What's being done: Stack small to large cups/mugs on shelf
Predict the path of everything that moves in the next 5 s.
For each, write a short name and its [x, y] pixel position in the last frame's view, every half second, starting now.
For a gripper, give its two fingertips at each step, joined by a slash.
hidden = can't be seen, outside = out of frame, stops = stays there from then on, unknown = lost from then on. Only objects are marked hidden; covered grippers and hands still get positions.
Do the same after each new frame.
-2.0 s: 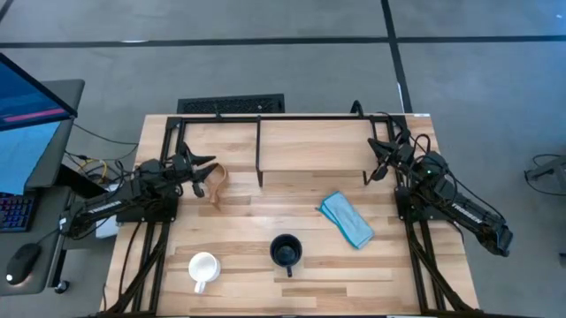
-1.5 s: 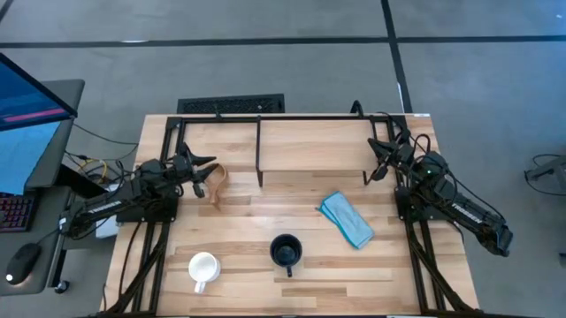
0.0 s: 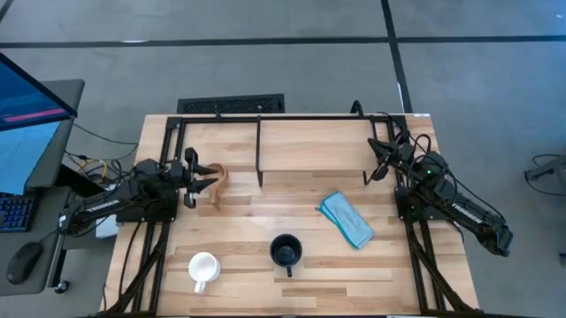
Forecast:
white mug: [204, 269] [204, 269] [204, 269] [204, 269] [204, 269] [204, 269] [204, 269] [204, 268] [204, 265] [204, 262] [233, 236]
robot's left gripper: [218, 172]/[218, 178] [216, 180]/[215, 187] [221, 190]/[220, 197] [215, 206]/[213, 212] [208, 234]/[206, 240] [206, 246]/[205, 252] [202, 252]/[201, 259] [205, 249]/[204, 255] [204, 251]/[203, 257] [206, 251]/[206, 251] [235, 223]/[235, 223]

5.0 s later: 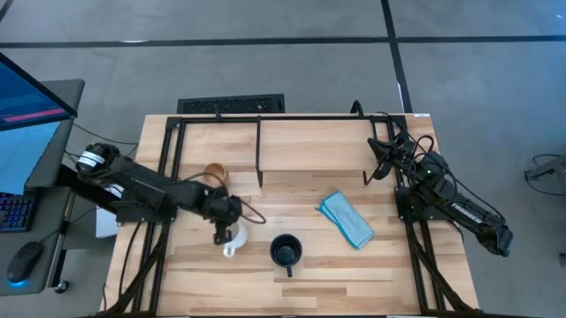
white mug: [233, 236] [263, 193] [269, 143] [271, 141] [274, 142] [276, 143] stops
robot's left gripper: [235, 223]/[235, 223] [260, 177]/[260, 177] [262, 128]/[262, 128] [270, 127]/[270, 127] [274, 132]/[274, 132] [275, 132]/[275, 133] [276, 131]/[276, 132] [276, 130]/[276, 133] [278, 128]/[279, 132] stops

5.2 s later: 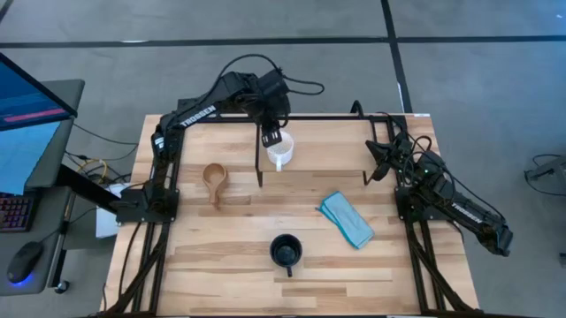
robot's left gripper: [278, 126]/[279, 130] [270, 108]/[271, 112] [261, 91]/[261, 96] [253, 99]/[254, 104] [224, 127]/[225, 132] [221, 151]/[222, 155] [224, 159]/[225, 163] [216, 163]/[217, 167] stops
robot's right gripper: [365, 143]/[366, 142] [365, 143]/[366, 142] [365, 143]/[365, 142] [362, 148]/[362, 147] [369, 143]/[369, 141] [374, 165]/[373, 163] [360, 179]/[359, 178] [334, 190]/[334, 188] [316, 215]/[316, 213] [299, 215]/[299, 214] [296, 215]/[296, 211]

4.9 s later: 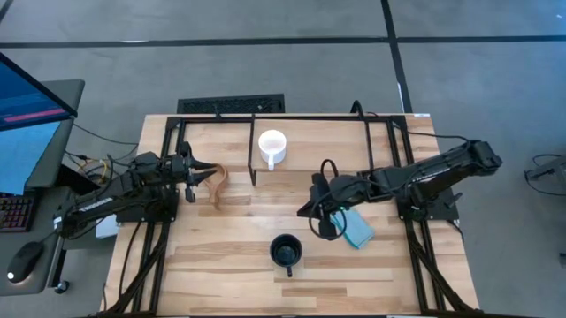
robot's right gripper: [298, 215]/[297, 212] [296, 212]/[296, 207] [297, 215]/[296, 204] [297, 216]/[295, 202] [295, 215]/[296, 202] [293, 233]/[294, 222] [289, 238]/[292, 226] [287, 238]/[290, 226] [289, 240]/[291, 229] [291, 236]/[291, 235] [289, 232]/[290, 230]

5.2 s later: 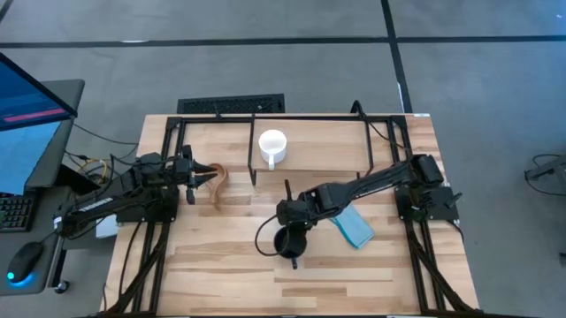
black mug: [290, 244] [296, 221] [302, 185] [306, 157] [311, 139] [314, 141] [314, 148] stops
robot's right gripper: [290, 230]/[291, 229] [297, 205]/[298, 204] [304, 170]/[304, 168] [311, 135]/[311, 133] [314, 127]/[315, 126] [320, 127]/[320, 126] [316, 140]/[317, 139] [320, 137]/[321, 136] [316, 138]/[317, 137] stops

